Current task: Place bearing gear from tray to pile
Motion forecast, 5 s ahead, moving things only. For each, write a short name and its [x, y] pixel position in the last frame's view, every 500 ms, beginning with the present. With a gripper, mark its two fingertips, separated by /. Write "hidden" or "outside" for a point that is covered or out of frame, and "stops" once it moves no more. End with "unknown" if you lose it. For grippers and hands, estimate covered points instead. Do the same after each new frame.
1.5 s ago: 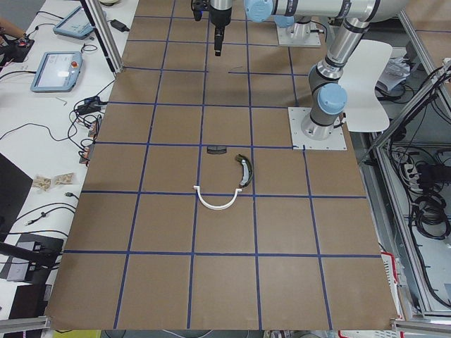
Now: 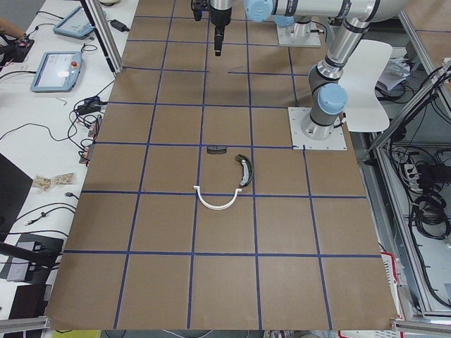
small black bearing gear: hidden hidden hidden hidden hidden [213, 65] [214, 67] [216, 71] [218, 75] stops
robot's left gripper: [218, 56]/[220, 42] [218, 56]/[220, 42] [218, 56]/[220, 42] [218, 56]/[220, 42] [218, 56]/[220, 42] [218, 56]/[220, 42] [218, 56]/[220, 42] [218, 57]/[220, 42] [213, 71]/[213, 57] [212, 79]/[211, 66] [214, 81]/[214, 69]
robot's right gripper: outside outside outside [198, 10]/[199, 8] [200, 39]/[201, 36] [210, 60]/[211, 58] [217, 70]/[218, 68] [216, 74]/[219, 67] [202, 52]/[205, 44] [197, 16]/[195, 8] outside

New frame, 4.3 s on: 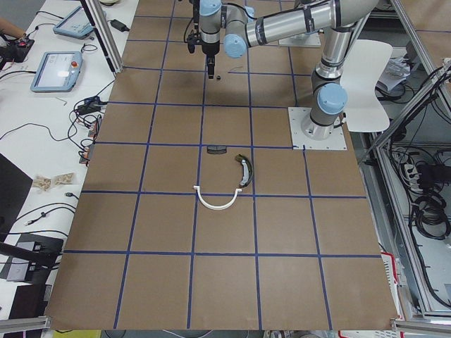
small black bearing gear: [218, 77] [218, 77] [218, 77] [218, 77] [213, 88] [206, 102] [205, 120] [208, 142] [211, 163] stops
robot's left gripper: [211, 78]/[211, 65] [212, 79]/[212, 67] [216, 83]/[216, 72] [219, 83]/[219, 75] [217, 79]/[217, 76] [206, 94]/[206, 91] [203, 128]/[204, 124] [207, 158]/[207, 153] [207, 164]/[209, 153] [202, 134]/[203, 118] [196, 86]/[197, 72]
robot's right gripper: [197, 31]/[198, 23] [200, 4]/outside outside outside outside outside outside outside outside outside outside

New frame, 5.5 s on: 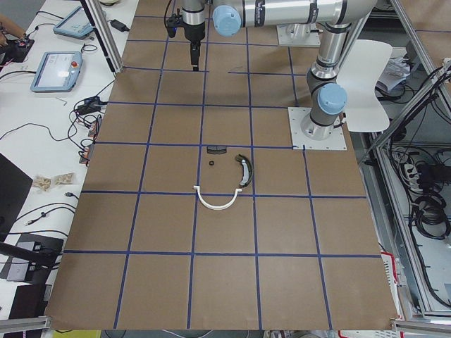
small black bearing gear: hidden hidden hidden hidden hidden hidden hidden [210, 61] [213, 69] [216, 78] [216, 78]
robot's right gripper: outside outside outside outside outside [204, 19]/[201, 19] [205, 44]/[202, 43] [214, 64]/[212, 63] [223, 73]/[220, 72] [220, 73]/[214, 69] [211, 54]/[205, 48]

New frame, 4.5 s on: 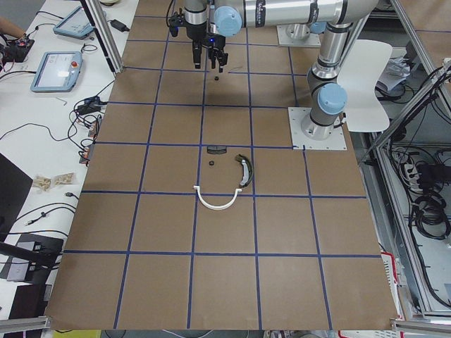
small black bearing gear: [216, 78] [216, 78] [216, 78] [216, 78] [216, 78] [214, 78] [210, 79] [208, 109] [205, 154] [208, 167] [210, 169]
robot's left gripper: [198, 68]/[199, 54] [203, 67]/[202, 54] [207, 73]/[206, 62] [212, 82]/[211, 72] [216, 84]/[216, 74] [216, 82]/[216, 78] [210, 80]/[210, 77] [199, 116]/[200, 112] [203, 159]/[204, 155] [208, 172]/[209, 167] [208, 170]/[208, 165]
robot's right gripper: [219, 72]/[213, 69] [210, 52]/[204, 46] [207, 16]/[206, 9] outside outside outside outside outside outside outside outside

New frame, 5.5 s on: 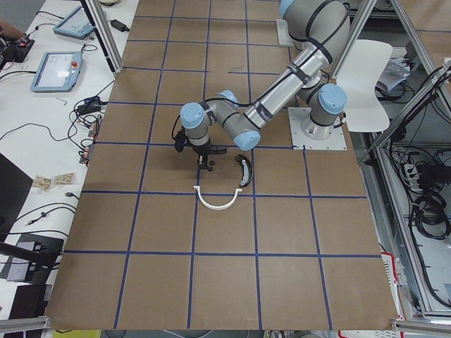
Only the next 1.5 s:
robot's left gripper: [205, 167]/[207, 155] [203, 126]/[205, 109] [209, 81]/[209, 67] [211, 65]/[211, 51]

